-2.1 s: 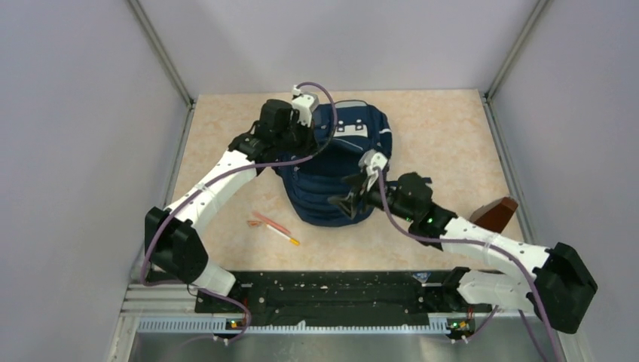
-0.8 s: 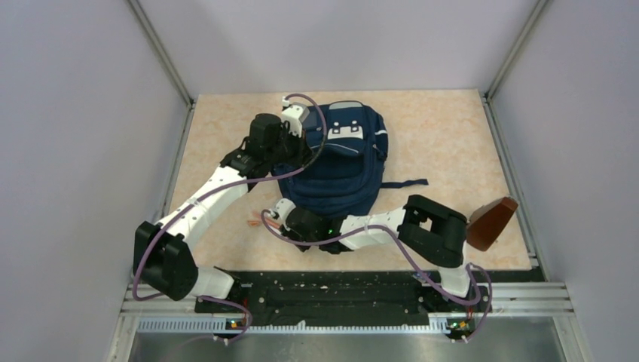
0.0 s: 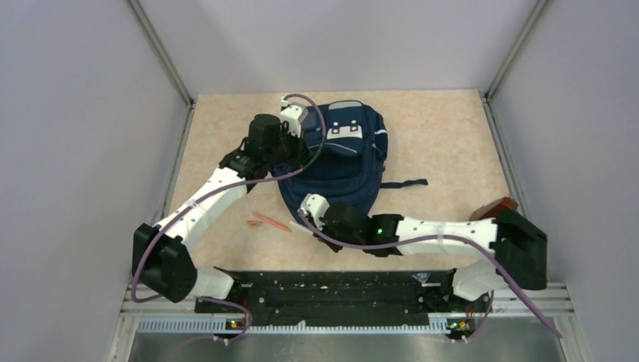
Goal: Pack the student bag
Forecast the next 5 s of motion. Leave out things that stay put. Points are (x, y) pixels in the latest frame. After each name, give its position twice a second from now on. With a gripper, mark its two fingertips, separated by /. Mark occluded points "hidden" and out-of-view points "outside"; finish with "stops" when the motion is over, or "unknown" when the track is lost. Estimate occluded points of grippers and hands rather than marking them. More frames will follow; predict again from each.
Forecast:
white pen with yellow cap: (305, 230) hidden hidden hidden (329, 157) stops
orange pen: (272, 222) (272, 222) (272, 222) (272, 222) (272, 222) (272, 222) (272, 222) hidden hidden hidden (290, 228)
robot's right gripper: (319, 236)/(320, 236) (343, 203)/(343, 203) (339, 179)/(339, 179) (334, 163)/(336, 159) (334, 168)/(341, 157) (321, 200)/(330, 186) (285, 238)/(290, 226) (273, 231)/(277, 222) (274, 230)/(278, 223) (275, 229)/(275, 228) (296, 232)/(296, 231)

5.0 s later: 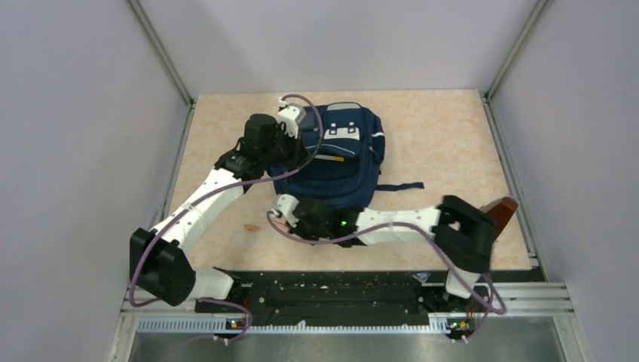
orange pen: (290, 228) (332, 181) hidden hidden hidden hidden hidden hidden hidden hidden hidden
robot's left gripper: (308, 154)/(308, 154) (307, 154)/(307, 154) (307, 155)/(307, 155) (308, 155)/(308, 155) (308, 155)/(308, 155) (308, 161)/(328, 169) (284, 198)/(303, 199) (283, 190)/(294, 190) (284, 190)/(292, 189) (289, 190)/(293, 190) (295, 195)/(295, 195)
robot's right gripper: (298, 231)/(298, 231) (344, 185)/(344, 185) (347, 166)/(347, 166) (330, 162)/(332, 158) (332, 177)/(340, 161) (365, 179)/(385, 163) (366, 181)/(387, 169) stops

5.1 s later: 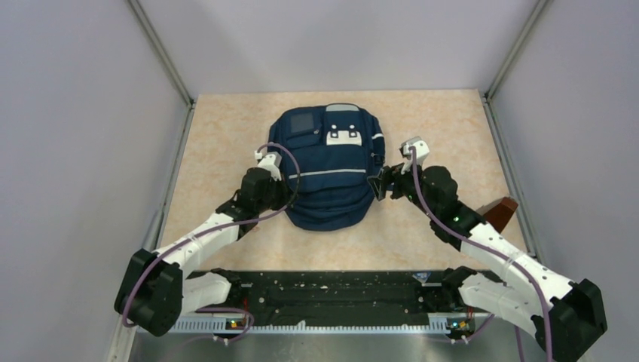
robot's left gripper: (298, 197)/(298, 197) (302, 199)/(302, 199) (309, 203)/(309, 203) (342, 204)/(342, 204) (328, 197)/(344, 198) (287, 196)/(306, 193) (280, 191)/(297, 185) (294, 188)/(294, 188) (293, 176)/(293, 176) (290, 171)/(290, 171) (307, 184)/(307, 184)
robot's right gripper: (369, 177)/(391, 167) (364, 178)/(385, 176) (362, 176)/(362, 176) (354, 181)/(354, 181) (355, 181)/(369, 178) (340, 208)/(352, 202) (343, 200)/(350, 198) (354, 196)/(354, 196) (372, 176)/(372, 176) (366, 159)/(366, 158) (388, 163)/(405, 162)

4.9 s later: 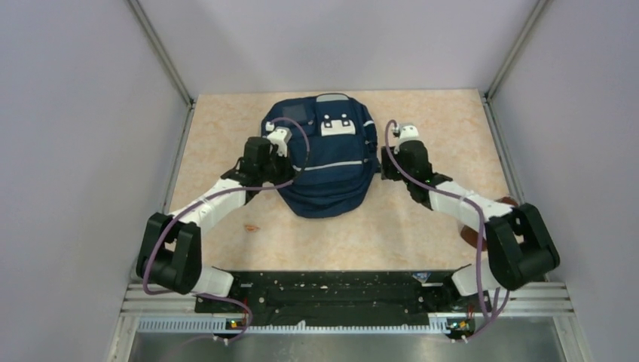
navy blue backpack: (321, 155) (330, 165) (333, 169) stops
robot's left gripper: (296, 175)/(296, 175) (320, 199)/(324, 200) (309, 197)/(323, 197) (301, 186)/(317, 185) (297, 179)/(312, 178) (309, 173)/(312, 173) stops
robot's right gripper: (382, 166)/(398, 163) (383, 156)/(400, 153) (367, 170)/(377, 166) (366, 171)/(373, 169) (366, 172)/(372, 170) (367, 171)/(367, 171) (319, 182)/(319, 182) (349, 173)/(362, 166) (359, 176)/(370, 169) (365, 173)/(370, 170) (365, 173)/(365, 172)

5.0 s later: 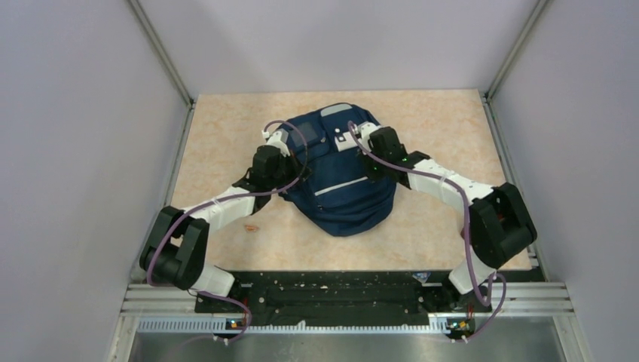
navy blue backpack: (336, 169) (336, 169) (336, 171) (340, 182) (349, 194) stops
robot's left gripper: (311, 172)/(311, 172) (311, 172)/(311, 172) (311, 173)/(311, 173) (323, 193)/(323, 193) (342, 215)/(343, 215) (343, 218)/(345, 218) (343, 218)/(345, 219) (335, 202)/(353, 213) (365, 202)/(380, 221) (371, 191)/(388, 211) (375, 193)/(375, 193)
robot's right gripper: (365, 173)/(365, 173) (320, 186)/(321, 186) (298, 197)/(311, 187) (375, 189)/(399, 188) (376, 193)/(401, 197) (383, 201)/(407, 205) (394, 206)/(402, 207) (396, 209)/(396, 209) stops

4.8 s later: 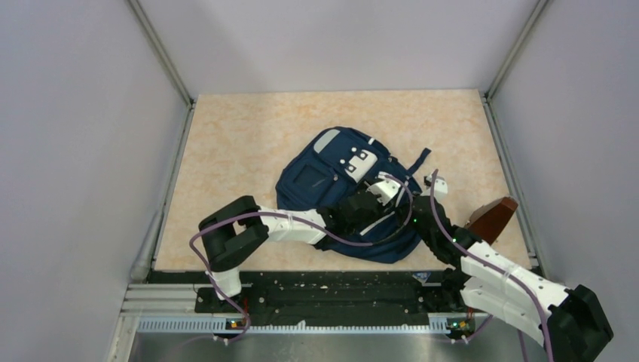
navy blue backpack: (349, 195) (348, 195) (344, 195) (338, 195) stops
robot's left gripper: (370, 190)/(380, 199) (371, 187)/(371, 187) (360, 186)/(360, 186) (353, 184)/(353, 184) (350, 183)/(350, 183) (348, 182)/(348, 182) (330, 168)/(347, 177) (257, 212)/(279, 206) (247, 234)/(260, 224) (247, 235)/(257, 226) (247, 231)/(253, 226)
robot's right gripper: (397, 209)/(397, 209) (397, 209)/(397, 209) (385, 204)/(405, 207) (380, 204)/(406, 208) (376, 200)/(401, 207) (386, 198)/(386, 198) stops

